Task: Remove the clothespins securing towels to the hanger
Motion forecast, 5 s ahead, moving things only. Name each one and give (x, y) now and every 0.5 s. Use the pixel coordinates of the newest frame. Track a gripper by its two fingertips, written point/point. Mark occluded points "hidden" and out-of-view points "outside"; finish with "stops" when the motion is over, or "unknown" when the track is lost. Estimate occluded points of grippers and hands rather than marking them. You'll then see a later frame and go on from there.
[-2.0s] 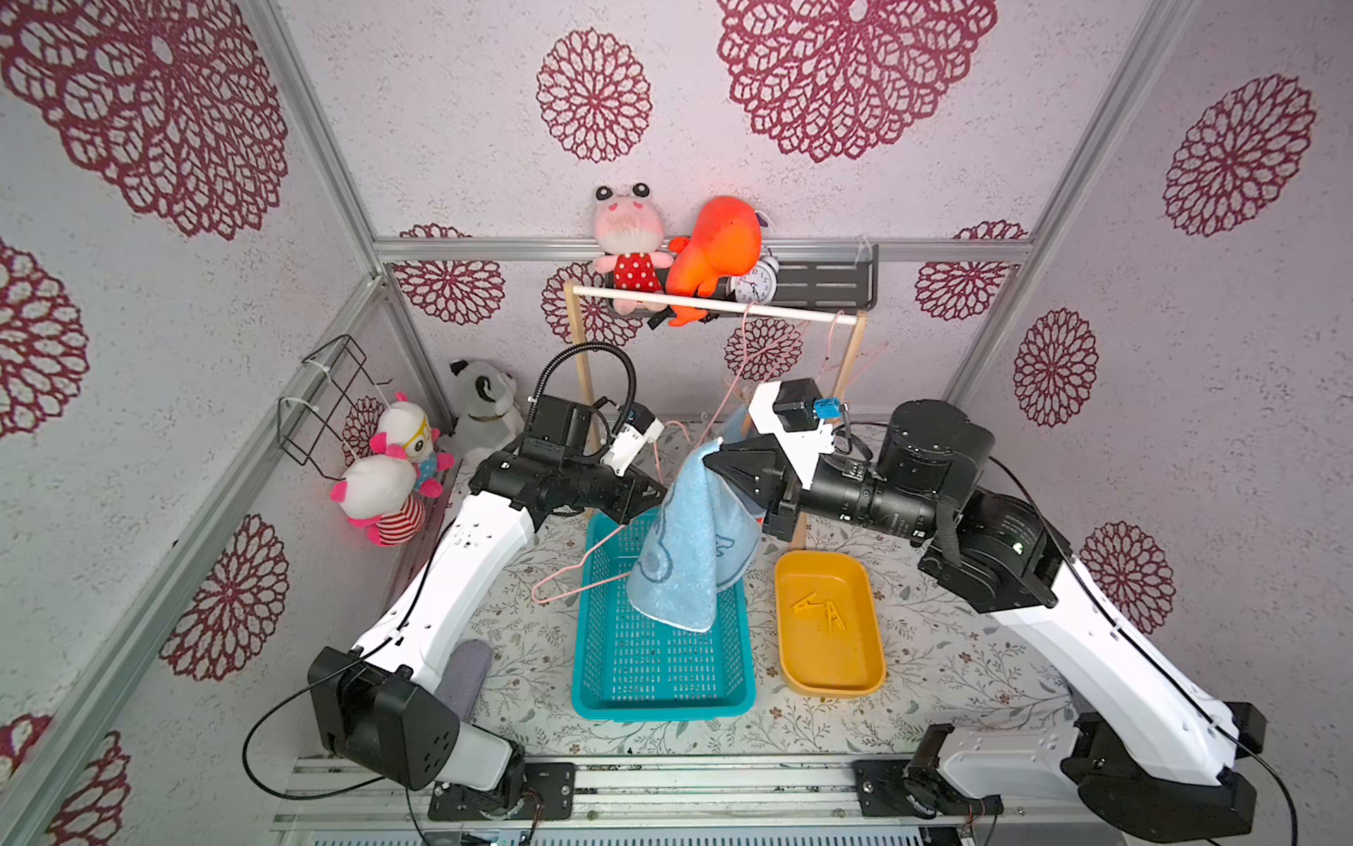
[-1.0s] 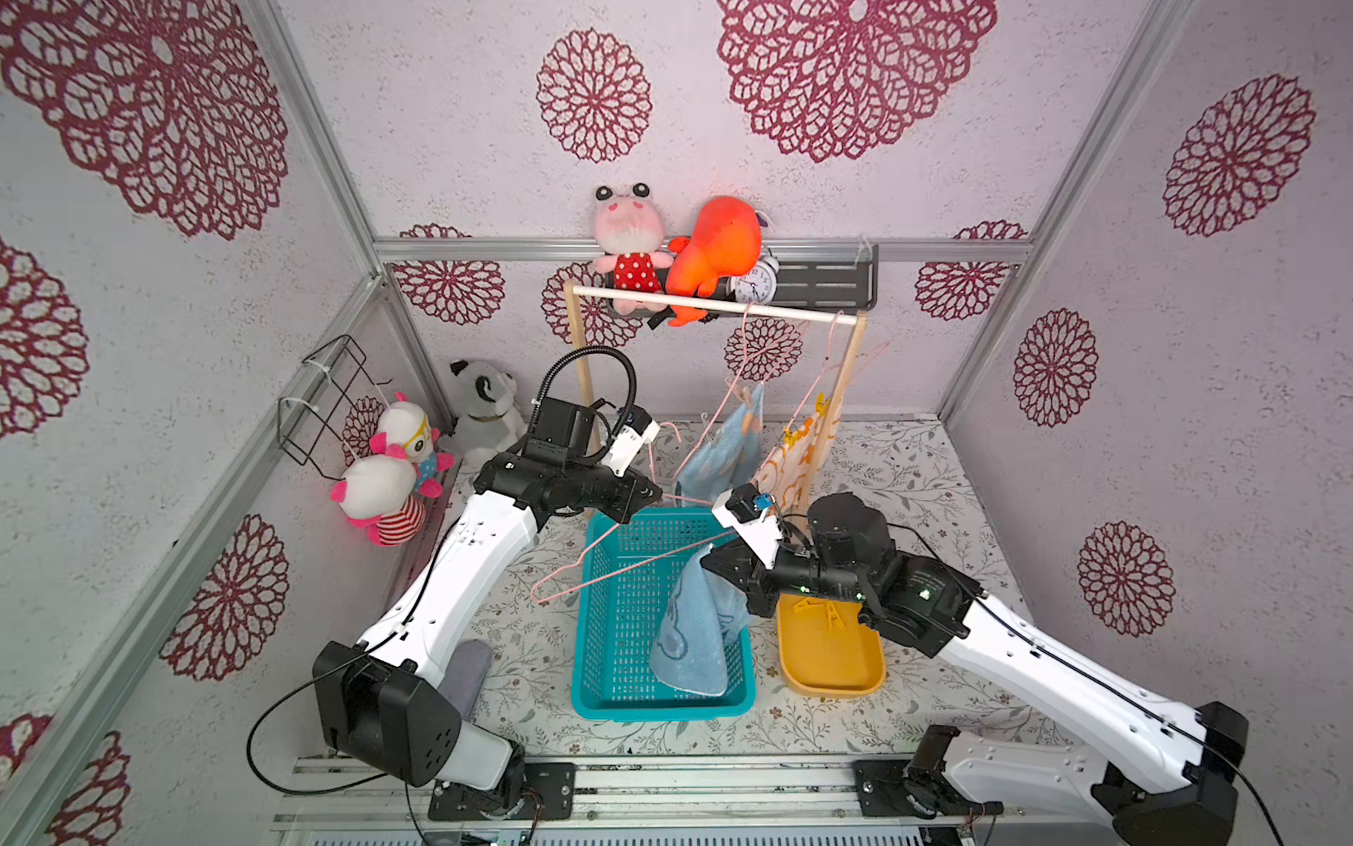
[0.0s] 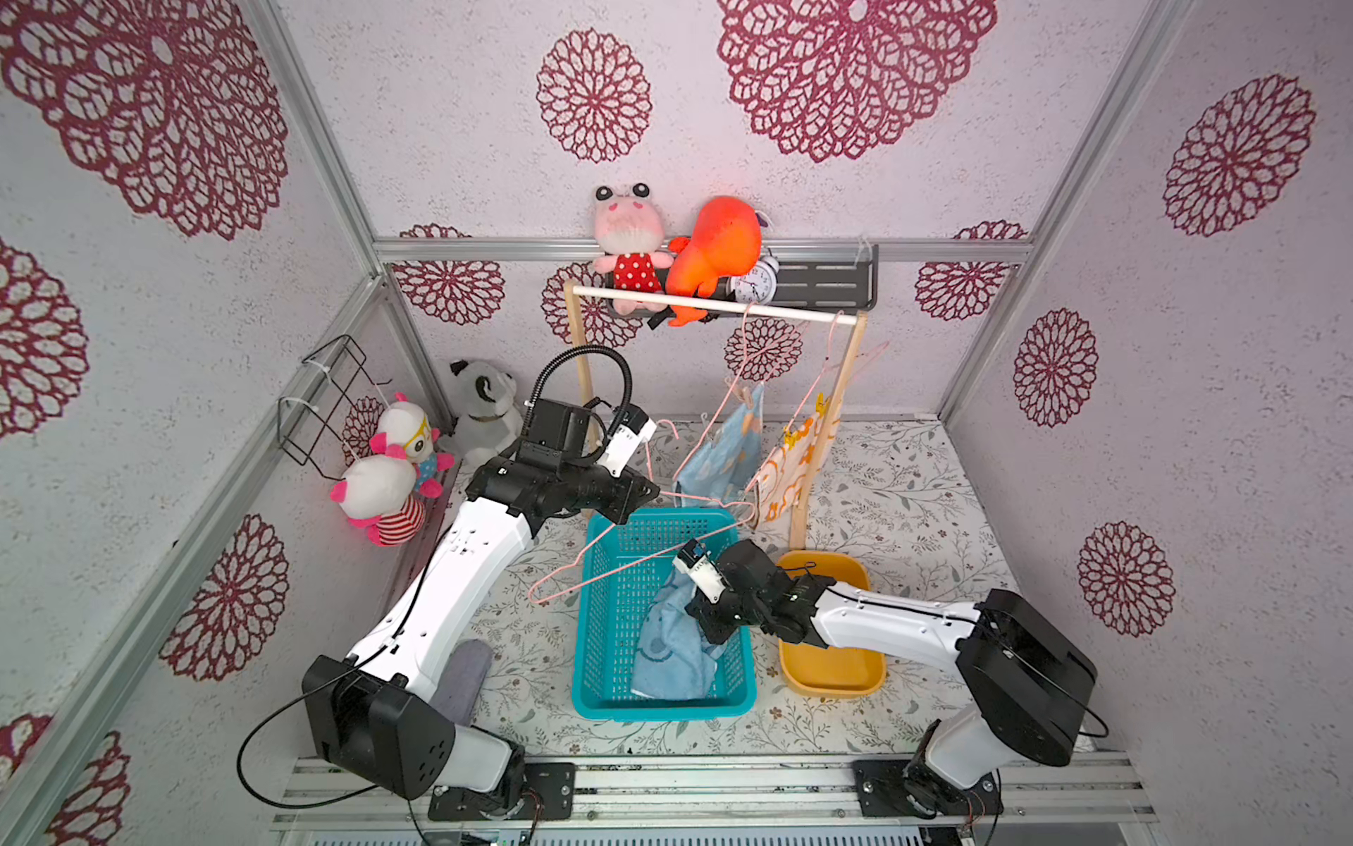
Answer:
pink hanger: (641, 525) (641, 520) (646, 520) (659, 517) (641, 501) (611, 463) (591, 423) (609, 394) (602, 388) stops
robot's left gripper: (656, 492)/(659, 493) (655, 488)/(657, 489) (656, 485)/(658, 487) (662, 481)/(664, 483) (646, 468)/(649, 470) (600, 439)/(603, 440) (585, 375)/(589, 376) (607, 340)/(610, 341) (597, 349)/(600, 349) (597, 363)/(600, 364) (599, 347)/(602, 347)
robot's right gripper: (688, 610)/(688, 610) (682, 594)/(683, 594) (683, 598)/(690, 591) (689, 604)/(710, 584) (700, 576)/(725, 551) (738, 573)/(765, 548) (766, 571)/(795, 550) (776, 567)/(805, 548) stops

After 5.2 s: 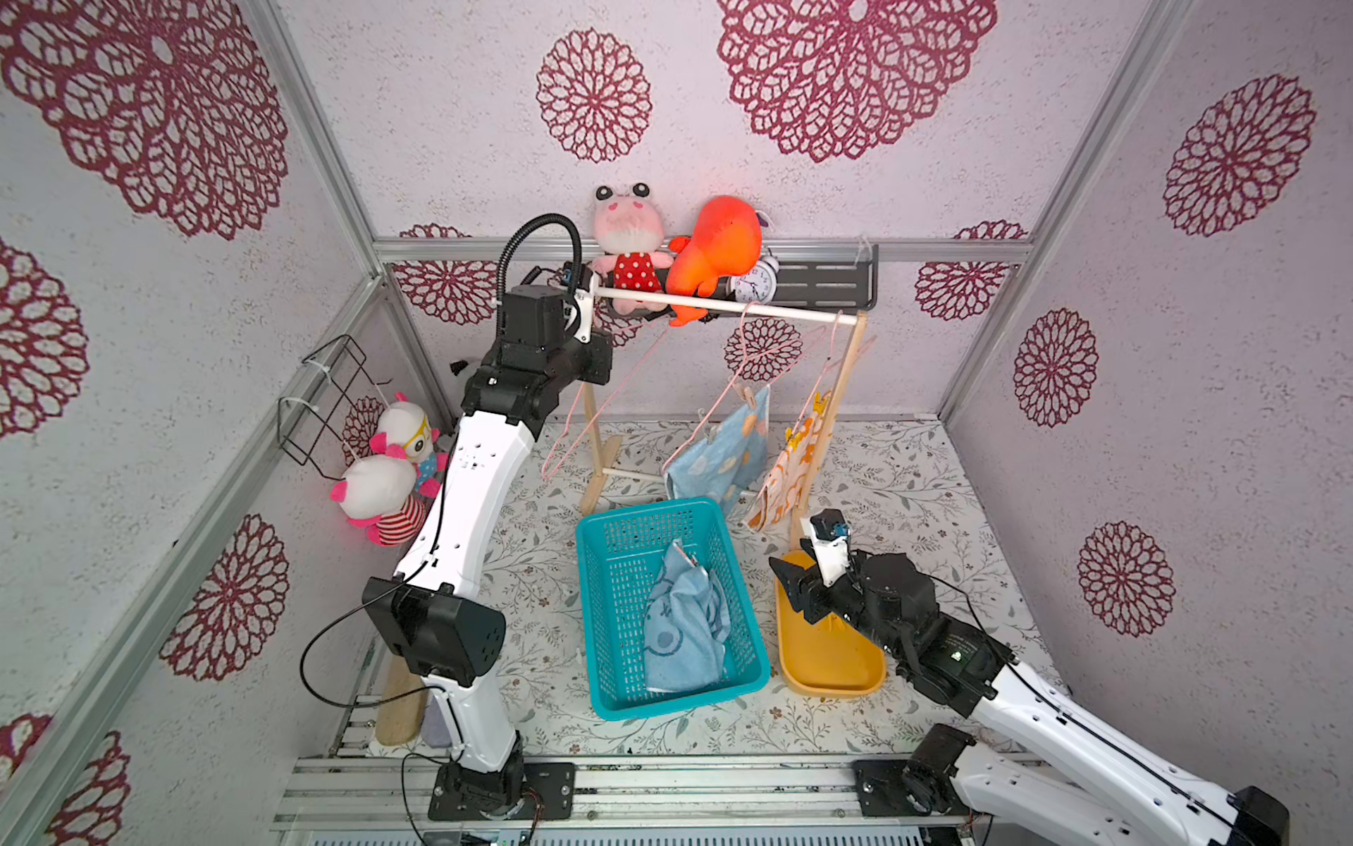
robot's left gripper: (600, 337)/(603, 337) (610, 355)/(613, 356) (597, 357)/(616, 360) (590, 351)/(619, 357) (650, 345)/(679, 358) (704, 377)/(728, 389) (725, 352)/(749, 363) (735, 353)/(754, 360) (744, 356)/(754, 359) stops
robot's right gripper: (772, 560)/(800, 543) (773, 559)/(801, 543) (775, 561)/(803, 544) (781, 558)/(810, 542) (798, 548)/(828, 535) (807, 544)/(835, 533) (810, 554)/(835, 544) stops

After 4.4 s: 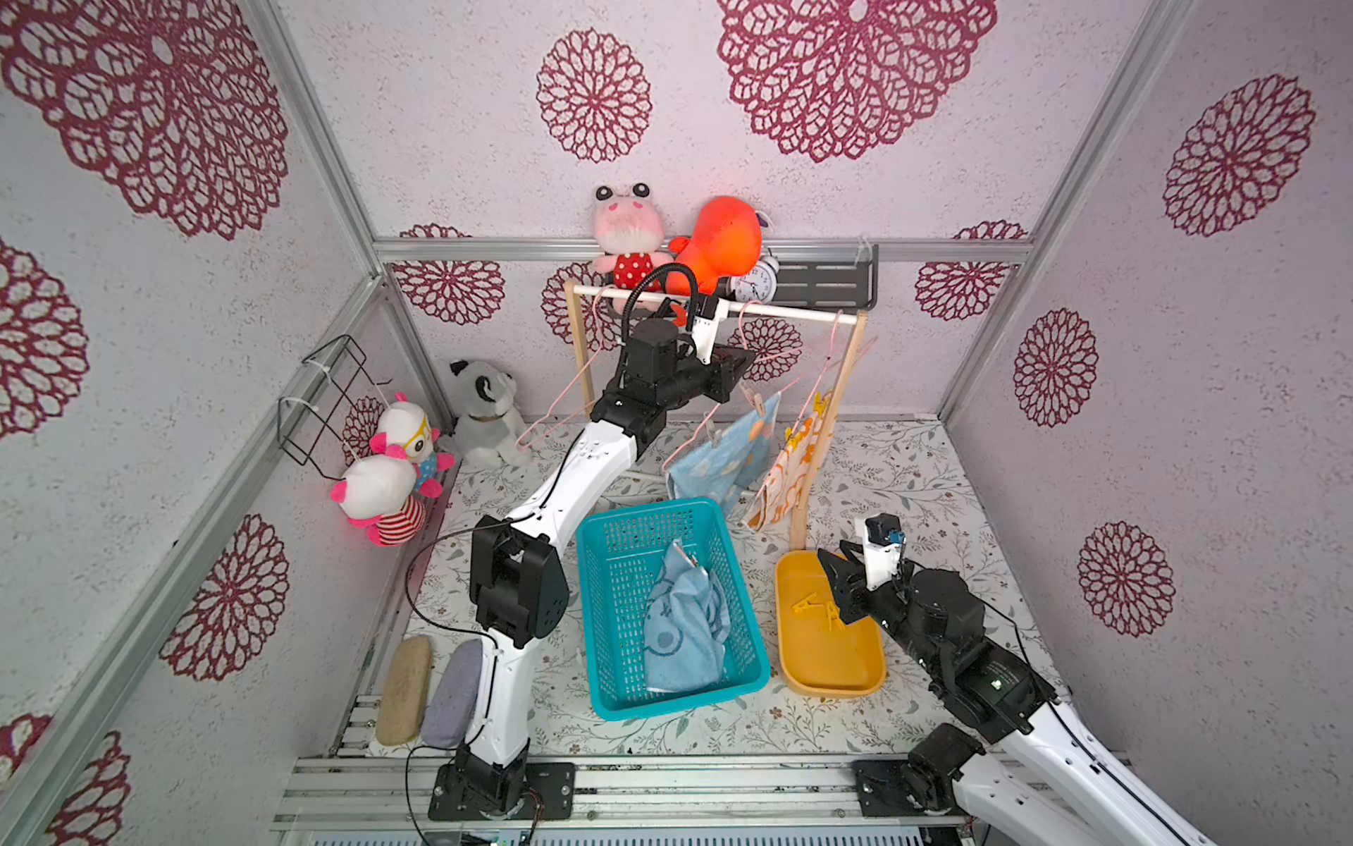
pink hanger: (734, 393) (725, 389) (706, 381) (679, 380) (651, 405) (630, 469) (630, 498) (634, 498) (638, 495) (645, 489) (649, 488)
blue polka-dot towel: (727, 455) (718, 453) (696, 450) (667, 452) (627, 473) (601, 531) (606, 545) (610, 544) stops
pale pink clothespin: (757, 402) (747, 400) (726, 394) (700, 393) (666, 420) (642, 493) (653, 516) (663, 515) stops
grey clothespin: (710, 429) (699, 427) (676, 420) (646, 420) (608, 445) (582, 516) (590, 538) (603, 541) stops
robot's left gripper: (750, 353)/(755, 355) (750, 353)/(753, 354) (713, 343)/(716, 345) (696, 336)/(700, 338) (659, 364)/(663, 365) (626, 444)/(630, 445) (644, 466)/(647, 467) (653, 467)/(656, 468) (655, 466)/(658, 467) (652, 465)/(655, 466) (643, 452)/(646, 454)
robot's right gripper: (820, 552)/(839, 544) (820, 552)/(839, 545) (813, 555)/(831, 547) (802, 537)/(819, 529) (785, 523)/(801, 512) (736, 523)/(749, 508) (681, 542)/(688, 527) (667, 546)/(673, 532) (667, 557)/(671, 544) (675, 559)/(679, 547) (686, 549)/(695, 523)

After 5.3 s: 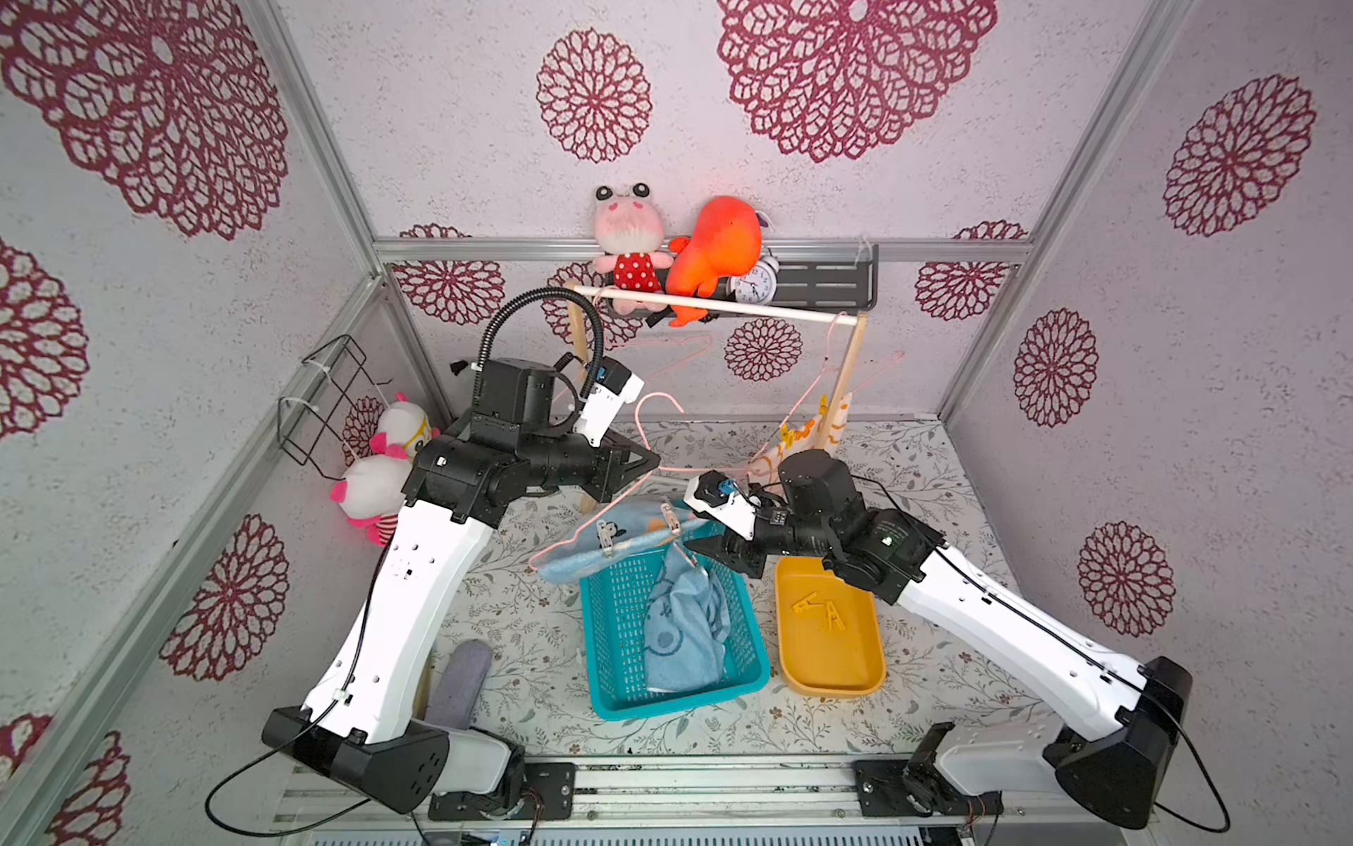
blue polka-dot towel: (619, 541) (632, 580) stops
pale pink clothespin: (670, 516) (681, 533) (683, 535) (682, 535) (683, 534) (683, 533) (682, 532) (681, 531) (682, 530) (686, 537) (690, 547)
robot's right gripper: (686, 545)/(694, 516) (679, 555)/(685, 527) (676, 557)/(681, 536) (677, 551)/(680, 538) (680, 558)/(685, 534) (687, 562)/(691, 538) (683, 564)/(687, 543) (690, 555)/(696, 534) (679, 552)/(684, 531) (684, 572)/(688, 551) (689, 576)/(693, 551)

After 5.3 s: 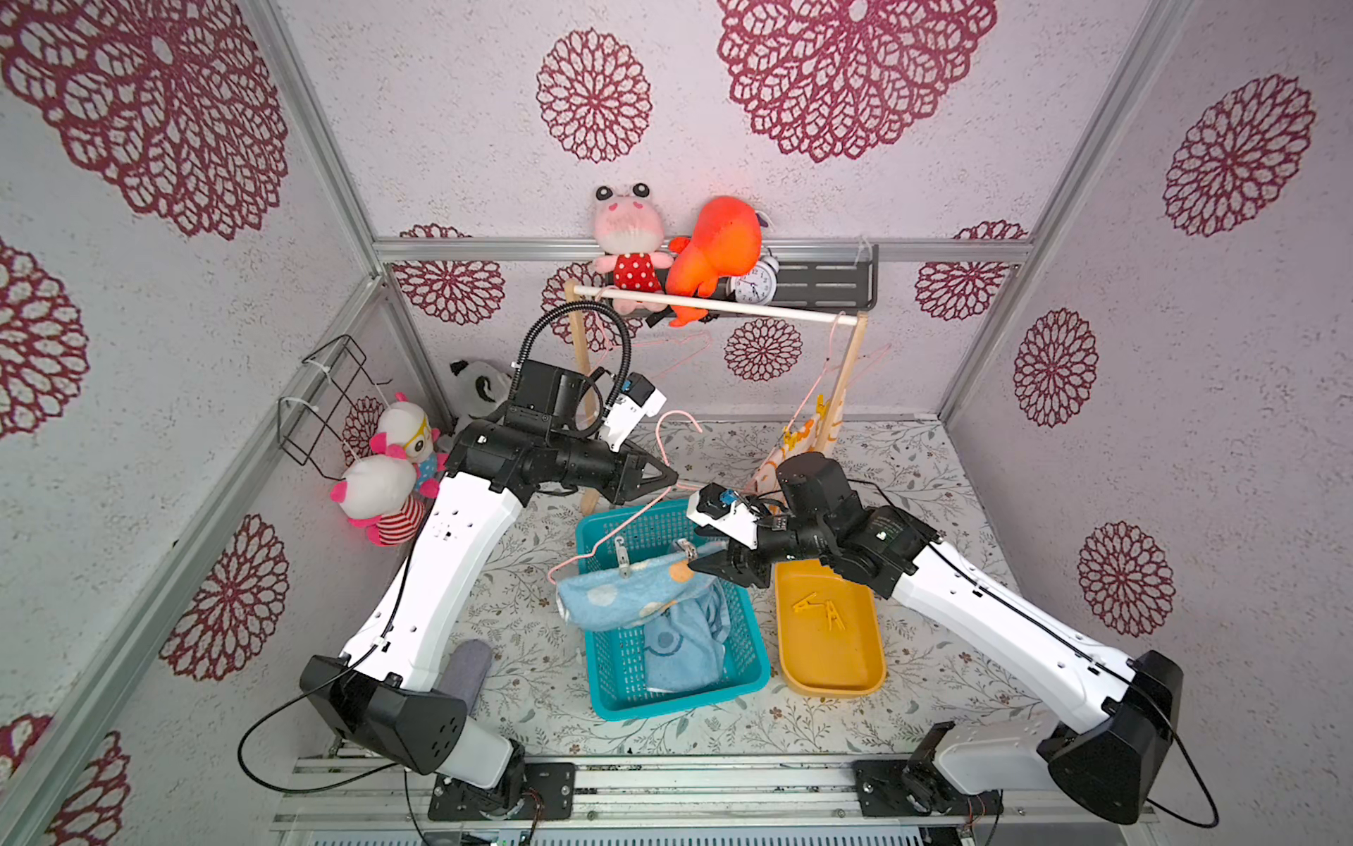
robot's left gripper: (673, 477)/(675, 478) (677, 481)/(679, 482) (678, 483)/(680, 484) (678, 484)/(680, 485) (678, 485)/(680, 487) (679, 487)/(681, 488) (675, 486)/(677, 487) (671, 484)/(674, 485) (669, 475)/(672, 477) (666, 471)/(668, 472) (646, 449)/(649, 450)
robot's right gripper: (691, 566)/(696, 534) (698, 576)/(701, 543) (690, 573)/(692, 542) (683, 568)/(685, 544) (682, 561)/(683, 546) (681, 555)/(682, 543) (690, 539)/(690, 538) (714, 550)/(717, 541) (707, 564)/(717, 549) (703, 545)/(704, 543) (710, 562)/(711, 562)

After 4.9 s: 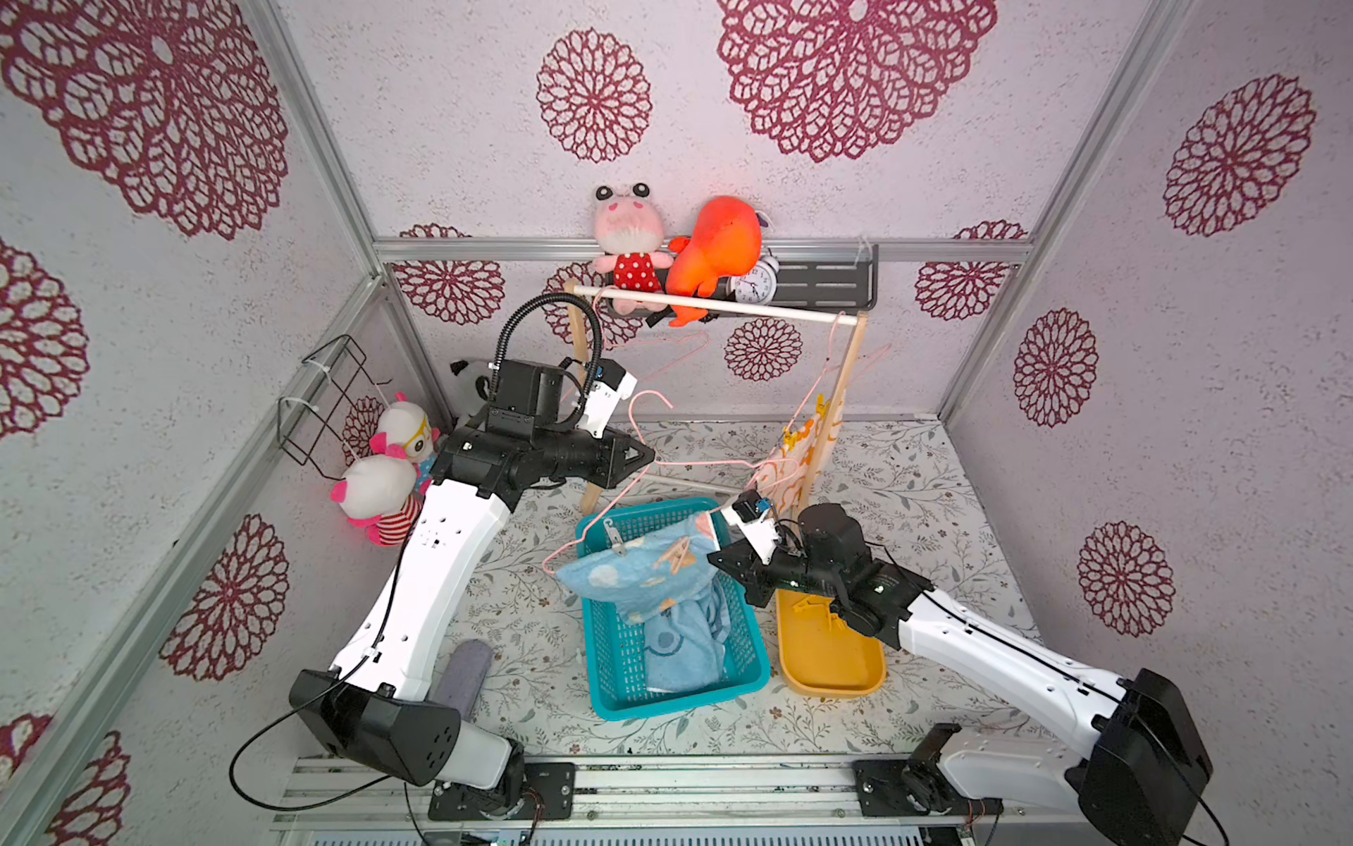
pale pink clothespin: (674, 548) (672, 546) (672, 544) (672, 542) (673, 539) (674, 535) (674, 535) (688, 541) (759, 559) (806, 590) (812, 607)
robot's right gripper: (710, 557)/(710, 556) (711, 566)/(723, 552) (699, 561)/(712, 547) (679, 552)/(692, 540) (672, 548)/(683, 538) (663, 547)/(671, 539) (664, 548)/(670, 542) (671, 555)/(676, 550) (742, 560)/(750, 556) (799, 610)/(808, 610) (797, 617)/(818, 620)

